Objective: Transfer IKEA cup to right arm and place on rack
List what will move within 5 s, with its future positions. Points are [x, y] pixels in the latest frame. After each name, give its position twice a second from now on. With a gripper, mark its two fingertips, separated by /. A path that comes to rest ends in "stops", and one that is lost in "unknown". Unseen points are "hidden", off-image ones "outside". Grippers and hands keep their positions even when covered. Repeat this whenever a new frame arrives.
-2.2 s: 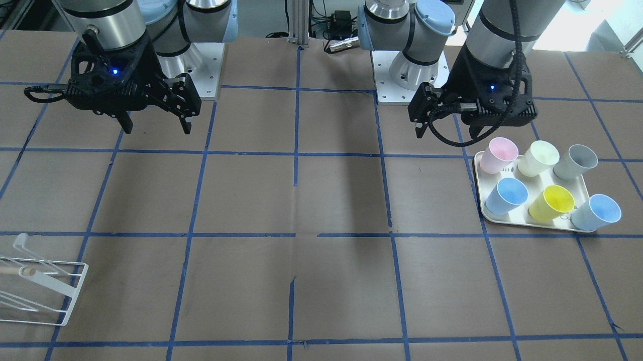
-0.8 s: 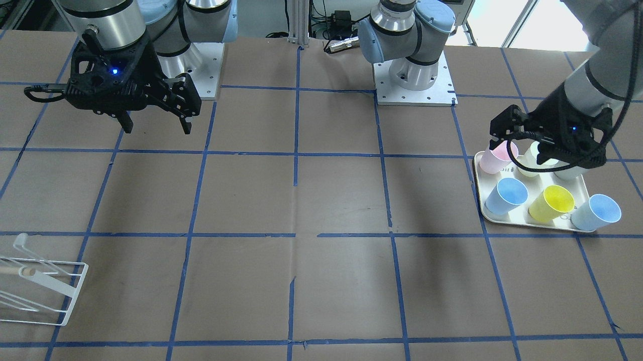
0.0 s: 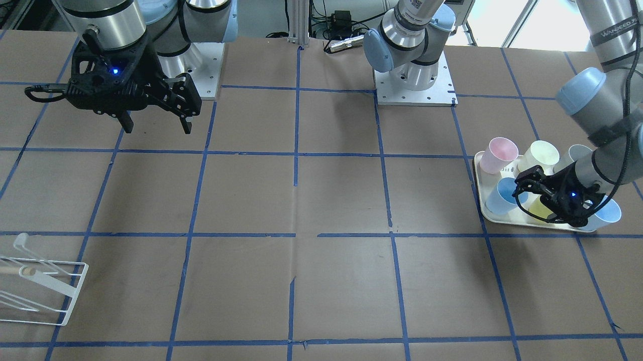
light blue cup: [506, 196] [506, 196] [507, 196] [510, 198] [491, 191] [441, 169] [384, 149] [319, 130] [271, 115] [240, 106] [225, 106]
robot's left gripper: [547, 218]/[515, 194] [539, 221]/[511, 197] [528, 216]/[511, 201] [524, 210]/[521, 208] [531, 200]/[530, 199] [483, 179]/[482, 178] [401, 159]/[401, 158] [338, 146]/[338, 145] [281, 129]/[281, 128] [252, 121]/[252, 120] [242, 121]/[242, 120]
robot's right gripper: [186, 131]/[134, 131] [186, 131]/[134, 131] [186, 131]/[134, 131] [186, 131]/[134, 131] [186, 131]/[133, 131] [184, 132]/[131, 132] [169, 134]/[116, 132] [129, 128]/[78, 125] [88, 122]/[49, 119] [49, 108]/[31, 112] [31, 90]/[36, 100]

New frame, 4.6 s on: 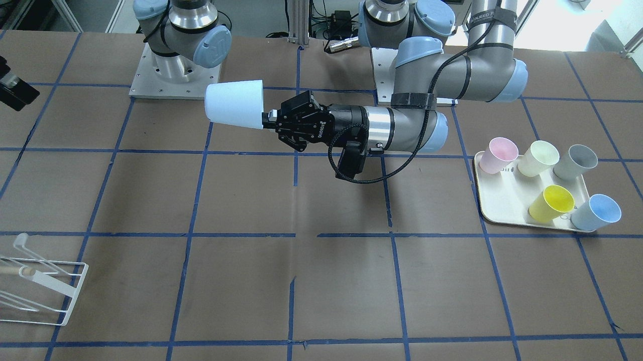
light blue cup: [235, 104] [223, 106] [216, 104] stops
robot's left gripper: [250, 120]/[250, 120] [241, 121]/[241, 121] [232, 121]/[232, 120] stops
robot's right gripper: [41, 105]/[29, 110] [34, 89]/[41, 99] [70, 86]/[79, 93] [99, 77]/[111, 77] [101, 94]/[121, 85] [130, 108]/[148, 97] [150, 108]/[165, 94] [175, 103]/[184, 89] [186, 100]/[193, 86] [190, 103]/[196, 87] [199, 106]/[203, 90]

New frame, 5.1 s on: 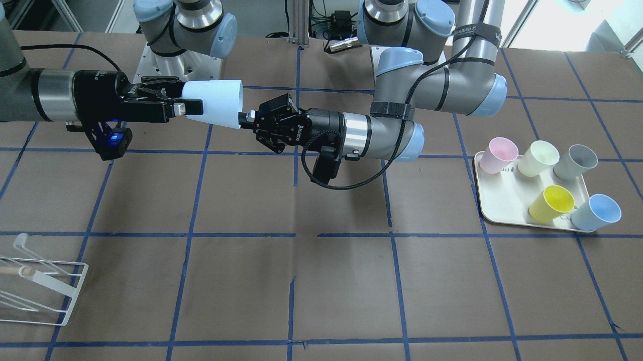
light blue cup: [213, 102] [213, 102] [214, 102] [215, 101] [196, 110] [176, 119] [144, 137] [97, 167] [50, 198] [31, 221] [24, 241]
robot's left gripper: [229, 120]/[229, 119] [229, 120]/[229, 119] [229, 121]/[229, 120] [233, 131]/[233, 108] [265, 148]/[266, 122] [324, 184]/[318, 156] [370, 199]/[349, 179] [439, 182]/[403, 168] [480, 146]/[433, 142] [457, 125]/[409, 126] [469, 128]/[421, 124]
robot's right gripper: [202, 106]/[206, 90] [204, 109]/[207, 91] [206, 108]/[208, 93] [206, 107]/[208, 94] [183, 111]/[188, 98] [159, 122]/[159, 110] [143, 134]/[131, 123] [91, 170]/[70, 160] [42, 199]/[12, 193] [27, 218]/outside [29, 232]/outside

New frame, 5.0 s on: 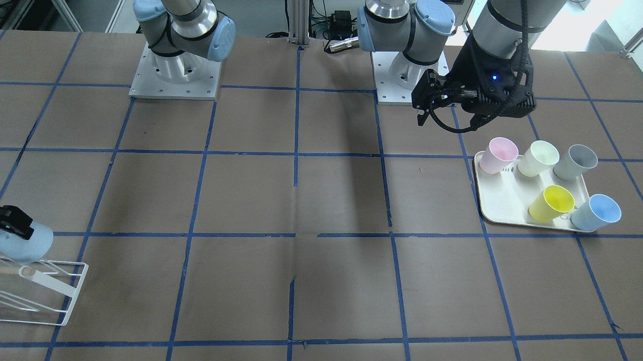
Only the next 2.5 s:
robot's right gripper: [29, 232]/outside [33, 238]/outside [43, 224]/outside [112, 168]/[59, 163] [176, 122]/[122, 121] [190, 116]/[137, 116]

